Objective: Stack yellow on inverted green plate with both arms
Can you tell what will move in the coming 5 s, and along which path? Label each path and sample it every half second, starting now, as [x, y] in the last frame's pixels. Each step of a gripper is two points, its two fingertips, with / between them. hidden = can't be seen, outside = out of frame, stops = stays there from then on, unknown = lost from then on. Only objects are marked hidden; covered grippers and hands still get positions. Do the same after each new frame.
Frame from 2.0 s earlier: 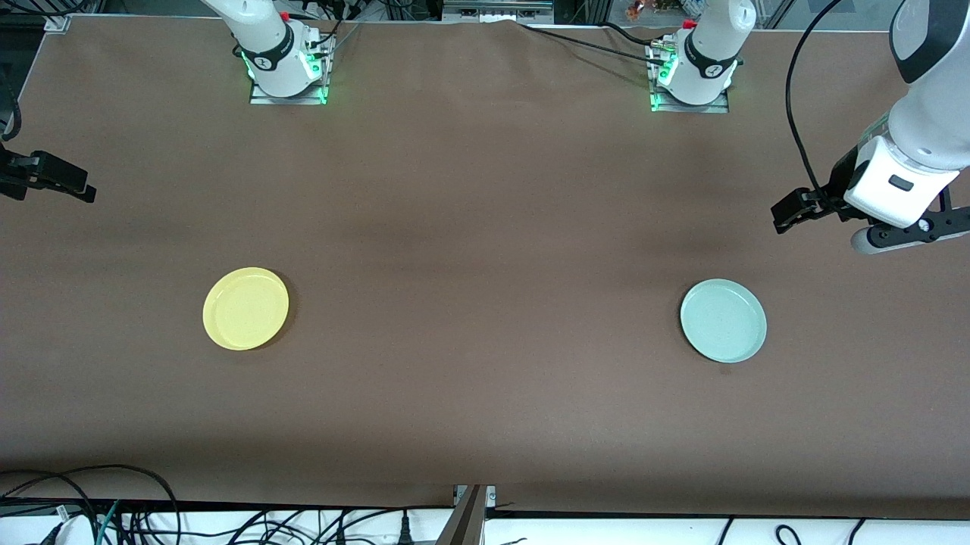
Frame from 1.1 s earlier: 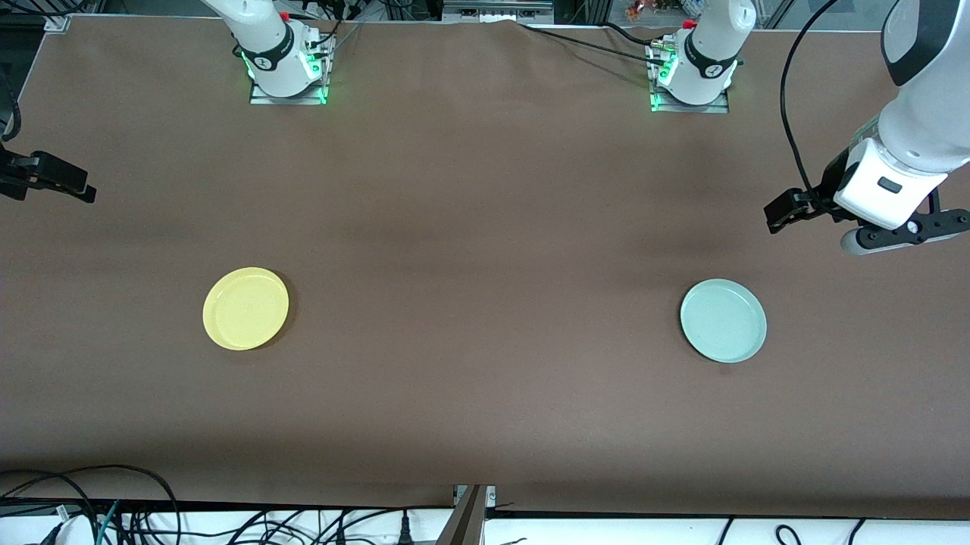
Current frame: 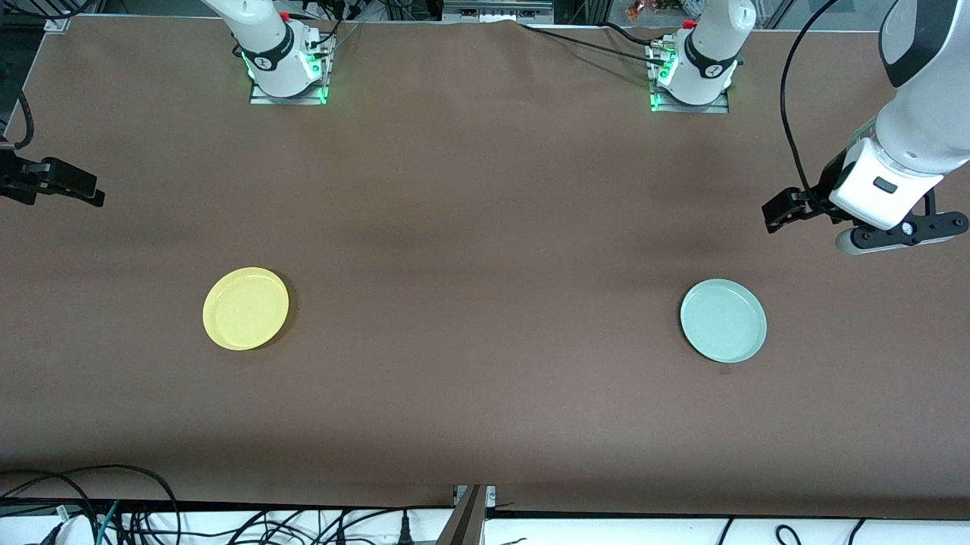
robot's left gripper: [770, 226]/[829, 217] [767, 224]/[827, 218] [762, 227]/[821, 222] [758, 233]/[816, 228] [753, 248]/[809, 242] [750, 262]/[804, 258] [755, 307]/[802, 304] [745, 328]/[788, 329] [755, 326]/[797, 326] [750, 323]/[790, 323] [753, 322]/[780, 322]

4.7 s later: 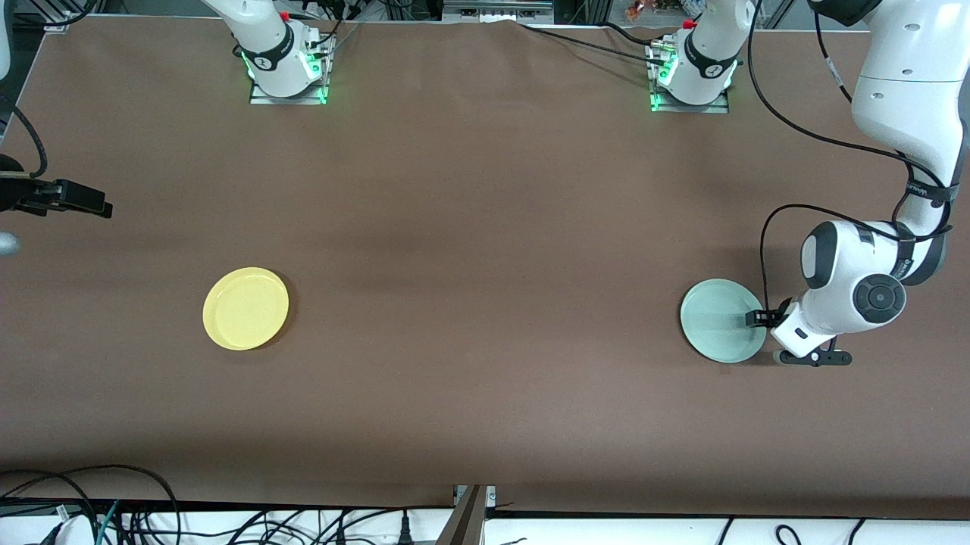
green plate: [723, 321] [723, 321] [723, 321] [723, 321] [722, 320] [714, 318] [682, 311] [624, 299] [565, 288] [530, 278] [509, 267]
robot's left gripper: [751, 323]/[785, 323] [753, 320]/[776, 321] [756, 320]/[772, 320] [758, 320]/[768, 320] [760, 321]/[762, 321] [758, 319]/[759, 319] [737, 317]/[738, 317] [641, 298]/[643, 298] [568, 269]/[568, 269] [538, 260]/[539, 260] [516, 244]/[518, 242]
robot's right gripper: [48, 210]/[107, 212] [59, 217]/[115, 220] [87, 245]/[140, 248] [130, 285]/[174, 289] [157, 301]/[198, 306] [181, 300]/[217, 306] [192, 297]/[224, 302] [199, 298]/[223, 301] [215, 301]/[215, 301] [218, 308]/[218, 308] [205, 310]/[205, 310]

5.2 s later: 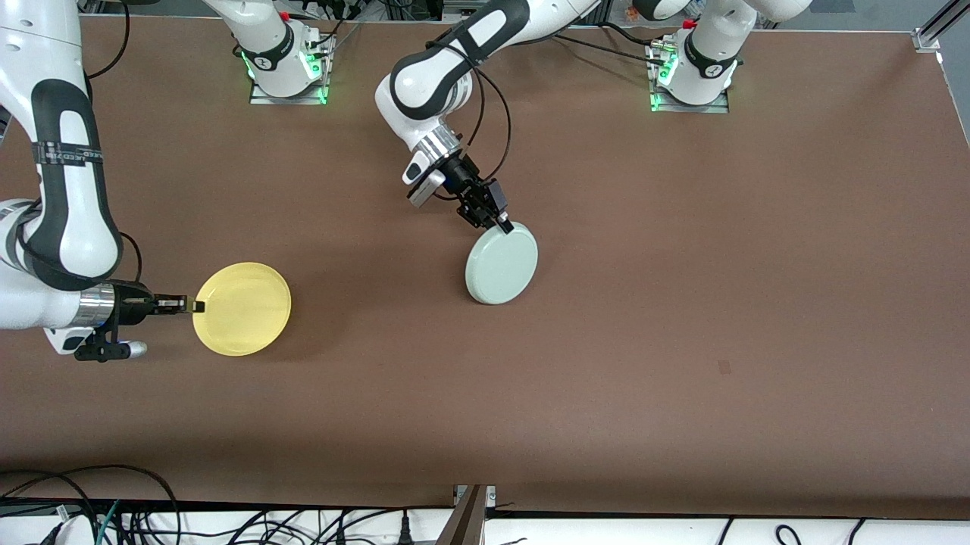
yellow plate: [242, 309] [247, 309] [305, 310] [362, 311] [429, 292] [470, 272] [482, 265] [488, 263] stops
robot's left gripper: [502, 237]/[511, 231] [455, 204]/[486, 189] [444, 248]/[481, 231] [526, 297]/[568, 273] [664, 269]/[720, 258] [764, 217]/[829, 219] [792, 209]/[852, 210] [811, 218]/[869, 214] [836, 236]/[897, 231] [813, 232]/[874, 231] [811, 231]/[872, 229]
robot's right gripper: [201, 307]/[202, 307] [199, 309]/[199, 308] [246, 311]/[247, 311] [317, 307]/[318, 307] [388, 286]/[388, 286] [431, 264]/[432, 264] [446, 258]/[447, 258] [452, 255]/[452, 255] [420, 266]/[446, 269] [304, 279]/[346, 282] [190, 263]/[241, 260]

